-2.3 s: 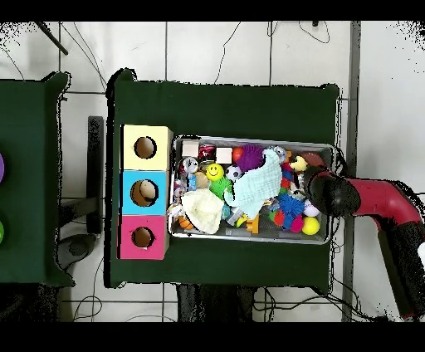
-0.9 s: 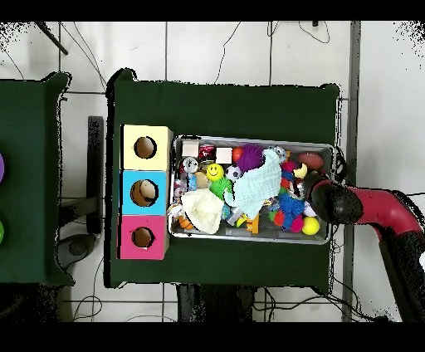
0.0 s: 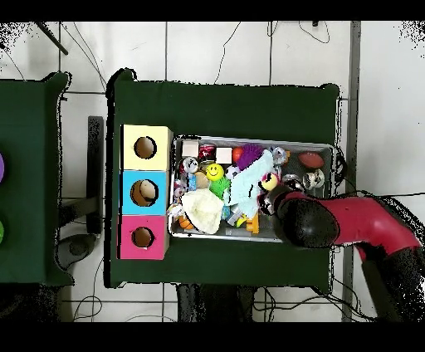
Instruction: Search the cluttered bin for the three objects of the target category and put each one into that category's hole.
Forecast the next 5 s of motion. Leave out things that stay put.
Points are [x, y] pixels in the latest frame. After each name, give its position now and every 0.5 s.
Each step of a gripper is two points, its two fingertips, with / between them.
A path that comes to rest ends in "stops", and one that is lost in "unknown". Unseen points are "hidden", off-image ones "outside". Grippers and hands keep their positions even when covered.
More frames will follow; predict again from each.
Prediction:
yellow toy duck: [270, 181] [225, 191] [215, 201] [222, 206] [224, 203] [223, 187] [227, 159] [228, 164] stops
multicolored spiky rubber toy: [270, 182] [218, 194] [210, 205] [218, 208] [219, 206] [220, 198] [228, 195] [228, 195] [228, 195] hidden hidden
gripper: [272, 187]/[272, 187] [230, 196]/[230, 196] [220, 206]/[220, 206] [228, 210]/[228, 210] [227, 208]/[228, 208] [223, 200]/[233, 195] [223, 194]/[237, 188] [223, 194]/[237, 188] [220, 196]/[234, 190] [214, 188]/[228, 182] [219, 185]/[232, 181]

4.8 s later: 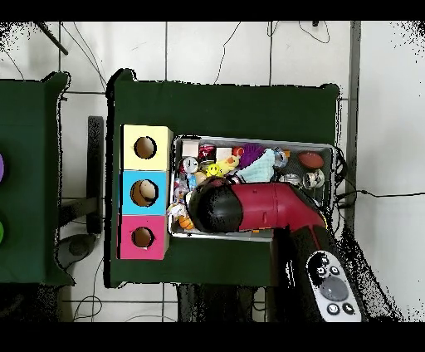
gripper: [215, 185]/[228, 180] [222, 187]/[235, 183] [228, 186]/[241, 182] [232, 172]/[245, 169] [235, 162]/[247, 159] [235, 160]/[248, 157] [233, 162]/[245, 159] [229, 163]/[241, 160] [226, 163]/[239, 161] [225, 162]/[237, 159] [229, 160]/[234, 159]

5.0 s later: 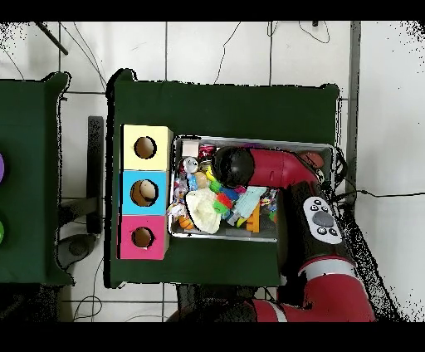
gripper: [228, 160]/[235, 159] [232, 156]/[232, 156] [229, 155]/[234, 154] [224, 155]/[237, 152] [215, 154]/[222, 152] [218, 153]/[218, 153] [218, 155]/[218, 155] [211, 168]/[211, 168] [196, 188]/[196, 188] [186, 214]/[186, 214] [176, 236]/[176, 236]

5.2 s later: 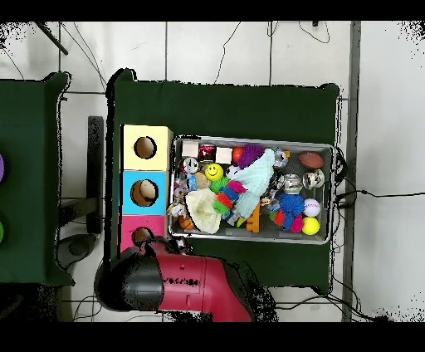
gripper: [169, 238]/[169, 238] [163, 238]/[163, 238] [165, 241]/[165, 241] [163, 245]/[163, 245] [150, 246]/[150, 246] [148, 230]/[148, 230] [164, 217]/[164, 217] [168, 216]/[168, 216] [160, 219]/[160, 219] [159, 214]/[159, 214] [154, 210]/[167, 212]

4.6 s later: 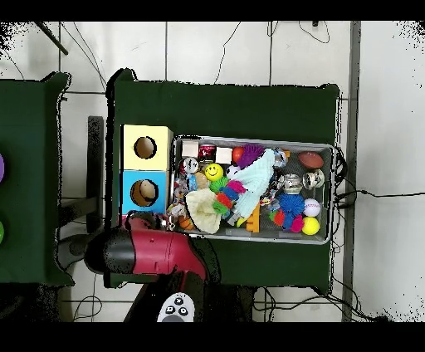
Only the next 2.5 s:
gripper: [157, 210]/[163, 212] [153, 210]/[166, 212] [151, 211]/[165, 213] [149, 213]/[162, 216] [149, 221]/[163, 224] [149, 224]/[162, 227]

